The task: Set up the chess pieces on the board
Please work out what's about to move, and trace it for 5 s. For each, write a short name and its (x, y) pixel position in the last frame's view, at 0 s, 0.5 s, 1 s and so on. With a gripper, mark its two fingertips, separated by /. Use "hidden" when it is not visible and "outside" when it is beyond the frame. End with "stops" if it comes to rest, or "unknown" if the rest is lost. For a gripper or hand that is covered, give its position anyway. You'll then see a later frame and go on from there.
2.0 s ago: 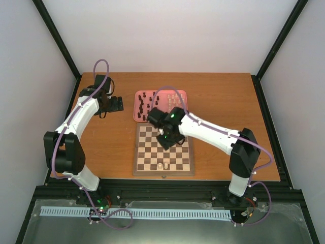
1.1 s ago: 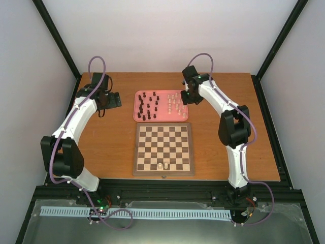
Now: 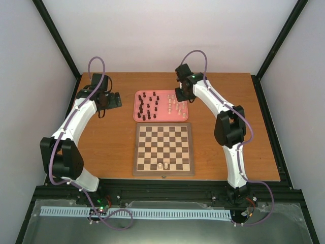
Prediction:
robot's right gripper: (179, 99)/(187, 98) (177, 97)/(184, 96) (178, 99)/(183, 98) (181, 102)/(185, 101) (181, 105)/(186, 104) (181, 107)/(186, 106) (181, 107)/(185, 106) (182, 106)/(184, 106) (183, 99)/(185, 99) (179, 138)/(180, 137) (174, 158)/(175, 157)

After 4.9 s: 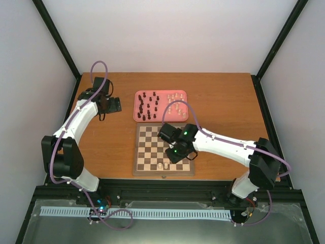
robot's right gripper: (175, 157)/(176, 156) (172, 162)/(174, 161) (174, 167)/(175, 166) (172, 166)/(174, 165) (172, 166)/(174, 165) (172, 168)/(178, 164) (171, 157)/(179, 152) (175, 115)/(187, 112) (181, 111)/(189, 109) (181, 116)/(187, 114) (182, 115)/(186, 115)

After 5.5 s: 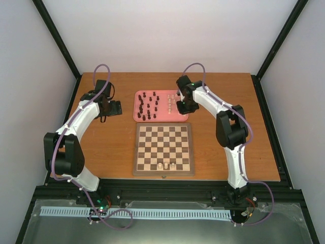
robot's right gripper: (183, 113)/(185, 113) (180, 146)/(182, 145) (180, 164)/(182, 162) (178, 165)/(181, 164) (177, 167)/(182, 164) (174, 154)/(183, 148) (174, 111)/(186, 108) (176, 94)/(183, 93) (173, 99)/(180, 97) (170, 104)/(176, 102) (163, 107)/(169, 105)

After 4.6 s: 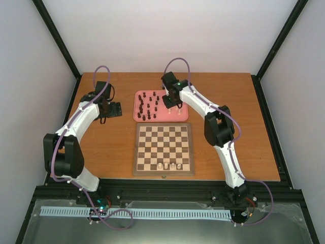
robot's right gripper: (167, 105)/(173, 102) (164, 108)/(170, 105) (165, 110)/(171, 107) (166, 113)/(172, 111) (167, 110)/(172, 108) (167, 112)/(172, 110) (168, 111)/(170, 110) (168, 109)/(170, 109) (176, 129)/(178, 128) (185, 159)/(187, 158) (185, 164)/(187, 163)

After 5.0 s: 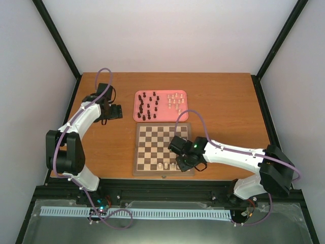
robot's right gripper: (185, 164)/(187, 163) (184, 164)/(186, 163) (184, 165)/(187, 163) (185, 165)/(188, 164) (183, 161)/(190, 157) (183, 124)/(191, 122) (175, 104)/(184, 101) (175, 100)/(182, 99) (175, 104)/(181, 103) (174, 108)/(180, 107) (174, 106)/(178, 105)

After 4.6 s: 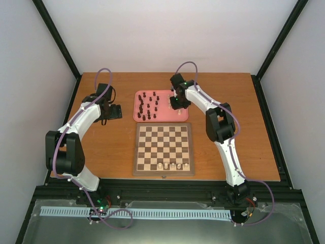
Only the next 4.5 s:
robot's right gripper: (175, 108)/(180, 107) (174, 106)/(178, 106) (176, 106)/(177, 106) (167, 100)/(169, 100) (152, 143)/(154, 142) (149, 158)/(151, 156) (149, 163)/(150, 161) (150, 165)/(151, 163) stops

